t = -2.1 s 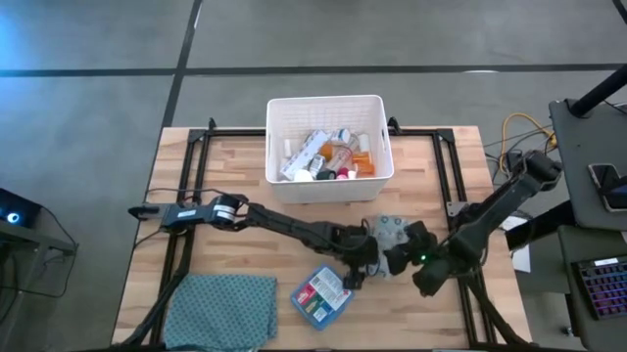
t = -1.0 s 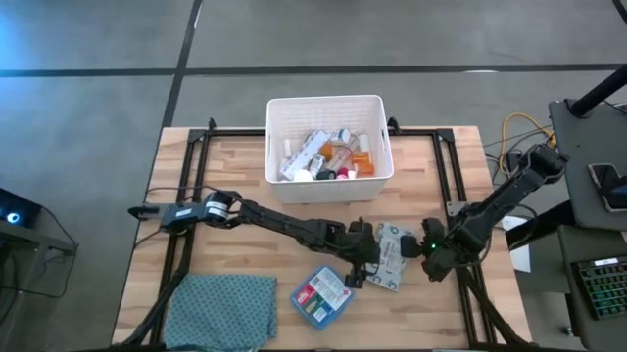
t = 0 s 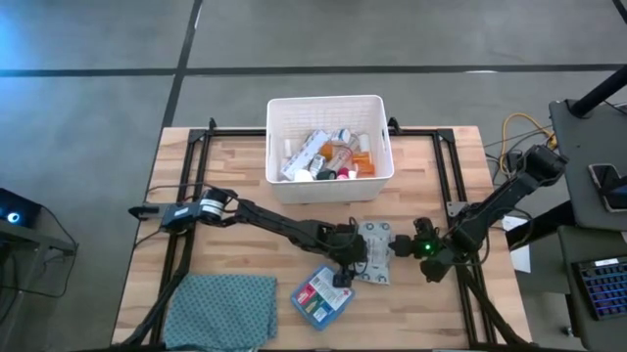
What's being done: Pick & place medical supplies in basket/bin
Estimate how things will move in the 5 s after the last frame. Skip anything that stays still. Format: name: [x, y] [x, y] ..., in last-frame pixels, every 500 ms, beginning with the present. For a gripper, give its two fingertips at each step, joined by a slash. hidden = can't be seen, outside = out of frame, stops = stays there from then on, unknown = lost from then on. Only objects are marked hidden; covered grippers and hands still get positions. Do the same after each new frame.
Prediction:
grey patterned packet: [371, 253] [371, 253] [370, 252] [370, 252] [373, 253] [373, 249] [372, 216] [371, 168] [345, 135] [331, 148] [329, 152]
robot's left gripper: [356, 257]/[354, 275] [355, 258]/[353, 276] [354, 259]/[352, 277] [354, 259]/[353, 277] [358, 259]/[357, 277] [361, 250]/[360, 268] [351, 231]/[353, 251] [309, 215]/[319, 232] [277, 226]/[284, 239] [270, 242]/[273, 250] [276, 248]/[279, 256]
robot's right gripper: [389, 245]/[398, 246] [382, 243]/[389, 244] [379, 241]/[387, 242] [375, 240]/[387, 240] [366, 242]/[377, 242] [365, 246]/[373, 245] [365, 237]/[368, 235] [368, 180]/[373, 176] [337, 130]/[344, 128] [333, 121]/[348, 110] [356, 202]/[368, 185]

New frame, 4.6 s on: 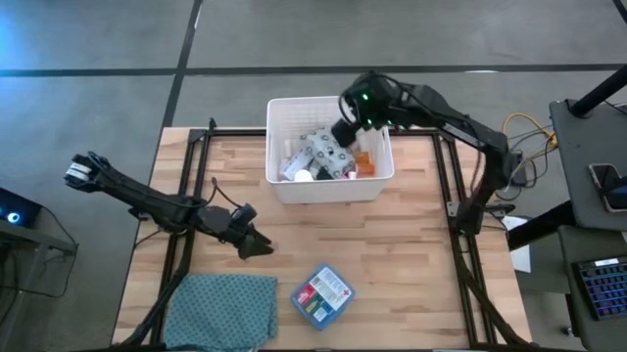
blue first aid kit box: [322, 296] [322, 296] [322, 296] [321, 296] [319, 296] [319, 296] [319, 296] [316, 291] [316, 268] [316, 264] [318, 264]
robot's left gripper: [272, 242]/[274, 251] [279, 253]/[281, 262] [289, 275]/[290, 292] [289, 286]/[288, 304] [289, 282]/[289, 299] [286, 279]/[287, 296] [293, 272]/[295, 289] [294, 271]/[296, 287] [290, 273]/[292, 289] [292, 267]/[296, 282] [297, 266]/[302, 279]
robot's right gripper: [335, 127]/[351, 114] [362, 224]/[374, 207] [360, 290]/[376, 283] [345, 302]/[361, 302] [325, 279]/[339, 277] [346, 278]/[361, 275] [343, 308]/[356, 302] [325, 288]/[338, 284] [315, 241]/[327, 237] [337, 243]/[349, 237] [331, 261]/[343, 255]

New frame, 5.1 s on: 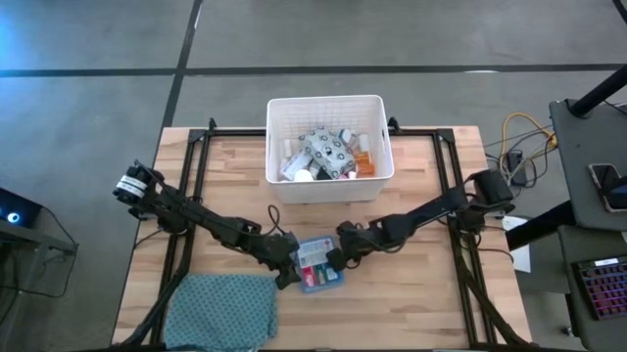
blue first aid kit box: [318, 264] [315, 267] [315, 265] [317, 252] [318, 193] [336, 135] [346, 138] stops
robot's left gripper: [297, 266]/[302, 279] [294, 273]/[299, 287] [298, 270]/[304, 284] [298, 265]/[304, 279] [284, 215]/[286, 227] [251, 181]/[254, 194] [231, 172]/[232, 183] [223, 166]/[225, 175] [237, 188]/[232, 203] [242, 199]/[236, 216] [246, 202]/[239, 218]
robot's right gripper: [328, 264]/[340, 257] [320, 267]/[331, 261] [310, 271]/[320, 264] [317, 268]/[321, 264] [319, 199]/[324, 193] [343, 136]/[351, 136] [336, 126]/[349, 125] [359, 129]/[375, 120] [368, 169]/[380, 155] [390, 208]/[389, 192] [391, 223]/[393, 209]

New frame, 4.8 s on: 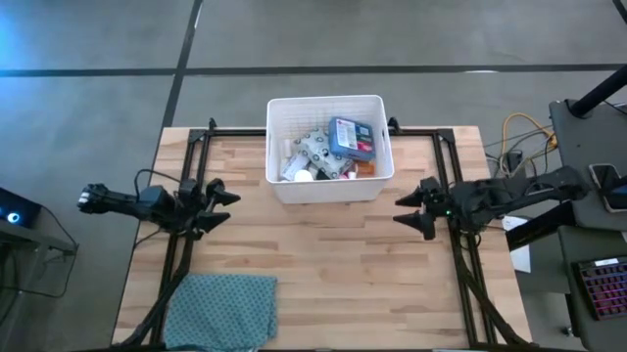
robot's left gripper: [244, 201]/[237, 216] [241, 185]/[237, 199] [242, 181]/[239, 195] [242, 182]/[239, 196] [242, 182]/[239, 196] [245, 183]/[243, 197] [253, 189]/[253, 203] [258, 195]/[260, 209] [260, 200]/[263, 213] stops
robot's right gripper: [393, 218]/[394, 205] [395, 222]/[398, 210] [397, 203]/[398, 194] [403, 195]/[400, 186] [404, 202]/[399, 193] [403, 201]/[399, 191] [403, 185]/[402, 177] stops

